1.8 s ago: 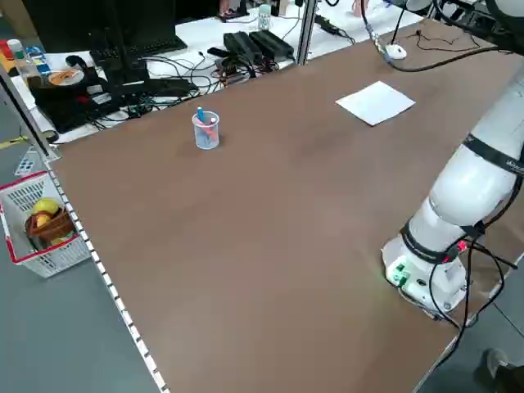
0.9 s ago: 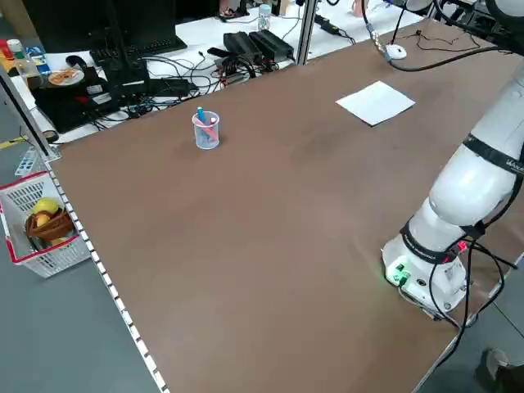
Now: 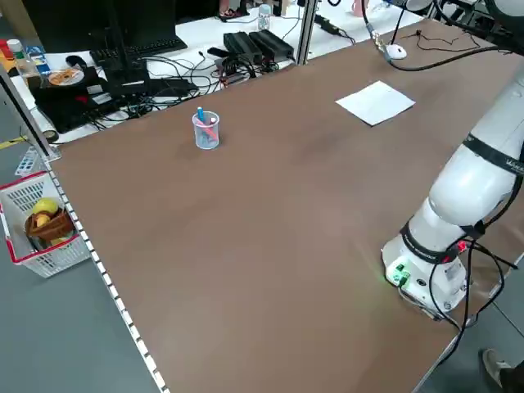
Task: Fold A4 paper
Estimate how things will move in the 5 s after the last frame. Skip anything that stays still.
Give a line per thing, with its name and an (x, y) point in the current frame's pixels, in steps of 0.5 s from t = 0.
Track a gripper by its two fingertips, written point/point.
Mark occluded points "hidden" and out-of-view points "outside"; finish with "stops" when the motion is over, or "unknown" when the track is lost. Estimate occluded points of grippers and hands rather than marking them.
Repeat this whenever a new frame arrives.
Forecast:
left gripper: outside outside outside outside outside outside (338, 34)/(340, 34) (343, 46)/(346, 47) (349, 58)/(351, 59) (351, 70)/(353, 70) (347, 80)/(349, 81)

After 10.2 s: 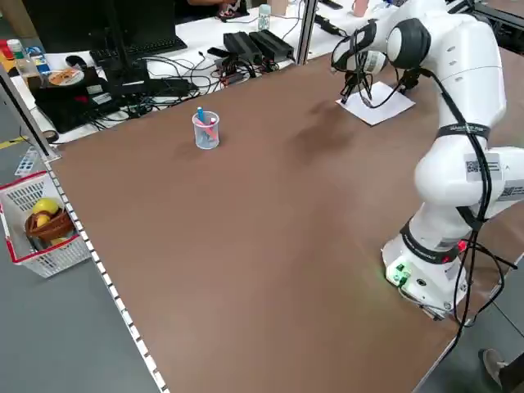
white A4 paper: (376, 103) (376, 102) (377, 101) (378, 100) (379, 98) (379, 97) (377, 98) (374, 101) (370, 104) (366, 108) (365, 108)
left gripper: (342, 102)/(345, 103) (342, 102)/(345, 103) (342, 102)/(345, 103) (342, 102)/(345, 103) (342, 102)/(345, 103) (342, 102)/(345, 103) (342, 102)/(345, 103) (341, 102)/(344, 103) (339, 102)/(342, 103) (337, 102)/(340, 102) (327, 96)/(330, 97)
right gripper: (399, 87)/(403, 93) (399, 85)/(402, 90) (399, 84)/(401, 87) (399, 82)/(400, 83) (399, 77)/(401, 79) (398, 75)/(400, 76) (396, 75)/(397, 76) (392, 80)/(394, 82) (387, 90)/(389, 92) (382, 100)/(385, 102) (383, 104)/(385, 106)

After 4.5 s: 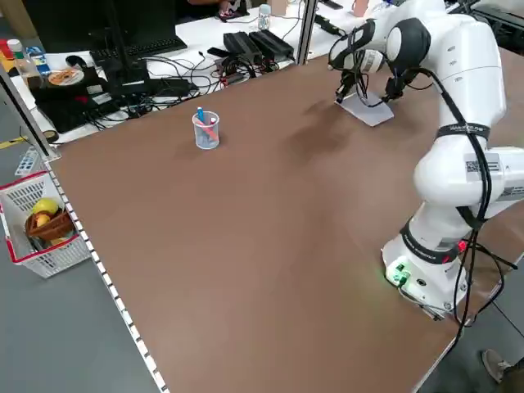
left gripper: (337, 102)/(340, 102) (327, 96)/(330, 97) (317, 90)/(319, 92) (311, 88)/(314, 90) (301, 81)/(303, 82) (287, 72)/(289, 74) (265, 63)/(267, 65) (246, 50)/(248, 51) (232, 29)/(235, 30) (250, 30)/(253, 32) (267, 32)/(270, 33)
right gripper: (382, 100)/(385, 102) (383, 104)/(385, 106) (383, 109)/(386, 111) (382, 111)/(385, 113) (379, 110)/(382, 111) (375, 107)/(377, 109) (371, 104)/(373, 105) (367, 101)/(370, 102) (364, 98)/(367, 100) (361, 94)/(363, 96) (357, 91)/(360, 92)

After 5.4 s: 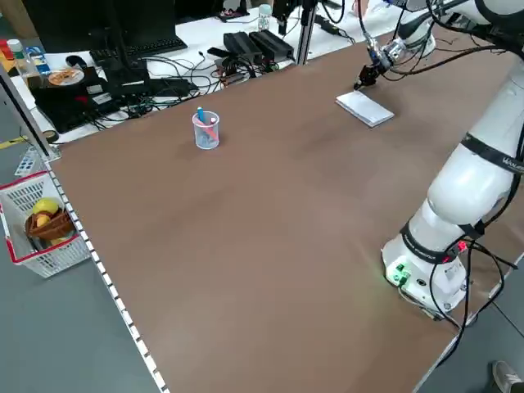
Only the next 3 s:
left gripper: (281, 34)/(284, 34) (279, 28)/(283, 29) (279, 23)/(282, 24) (280, 17)/(284, 18) (282, 12)/(285, 13) stops
right gripper: (355, 88)/(357, 89) (365, 68)/(367, 70) (371, 56)/(373, 58) outside outside outside outside

